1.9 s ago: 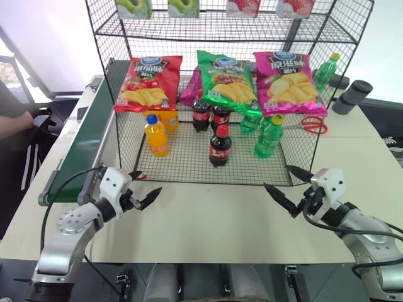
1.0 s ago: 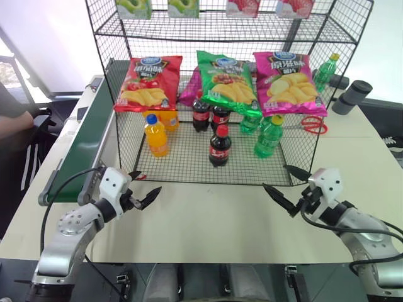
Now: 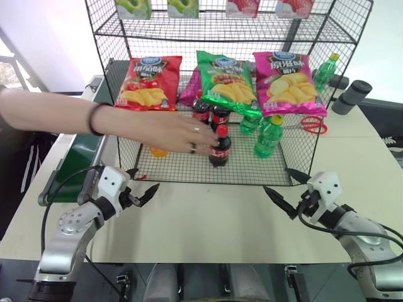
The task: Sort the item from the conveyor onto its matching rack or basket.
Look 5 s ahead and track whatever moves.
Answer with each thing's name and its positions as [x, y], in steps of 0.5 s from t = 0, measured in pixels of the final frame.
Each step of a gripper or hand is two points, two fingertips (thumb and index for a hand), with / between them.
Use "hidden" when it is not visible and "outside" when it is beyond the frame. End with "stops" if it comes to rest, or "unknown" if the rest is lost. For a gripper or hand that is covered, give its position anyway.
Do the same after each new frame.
cola bottle with red cap: [220, 147] [219, 145] [75, 83] [36, 28] [98, 40] [111, 54] [106, 65] [99, 73] [91, 85] [83, 99] [77, 110]
left gripper: [139, 169]/[159, 183] [140, 167]/[160, 182] [140, 164]/[161, 179] [133, 158]/[156, 172] [109, 145]/[136, 155] [76, 153]/[106, 153] [71, 161]/[100, 158] [67, 159]/[97, 156] [64, 159]/[94, 156] [61, 161]/[91, 158] [58, 163]/[88, 160]
right gripper: [263, 186]/[285, 169] [264, 186]/[286, 169] [262, 183]/[285, 166] [259, 182]/[279, 164] [251, 181]/[270, 163] [238, 182]/[256, 163] [230, 185]/[248, 165] [224, 185]/[242, 163] [220, 187]/[238, 165] [208, 193]/[223, 168] [203, 195]/[217, 169]
human hand: [208, 129]/[219, 137] [217, 126]/[226, 126] outside outside [82, 21]/[92, 18] [84, 35]/[97, 28] [39, 48]/[55, 45] outside outside outside outside

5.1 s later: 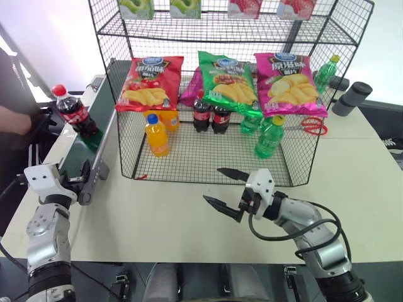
cola bottle with red cap: [76, 113] [65, 131] [54, 153] [57, 145] [151, 169] [203, 178] [211, 178] [217, 161] [222, 143] stops
left gripper: [57, 164]/[88, 160] [55, 160]/[86, 157] [50, 157]/[81, 154] [50, 150]/[82, 147] [157, 170]/[170, 188] [208, 180]/[213, 206] [217, 180]/[221, 206] [188, 173]/[199, 195] [159, 167]/[178, 184] stops
right gripper: [203, 195]/[217, 169] [202, 194]/[217, 168] [201, 195]/[215, 169] [201, 196]/[216, 169] [196, 194]/[209, 167] [192, 190]/[207, 163] [197, 188]/[209, 166] [203, 165]/[220, 151] [210, 143]/[232, 135] [214, 149]/[238, 139] [224, 158]/[245, 142]

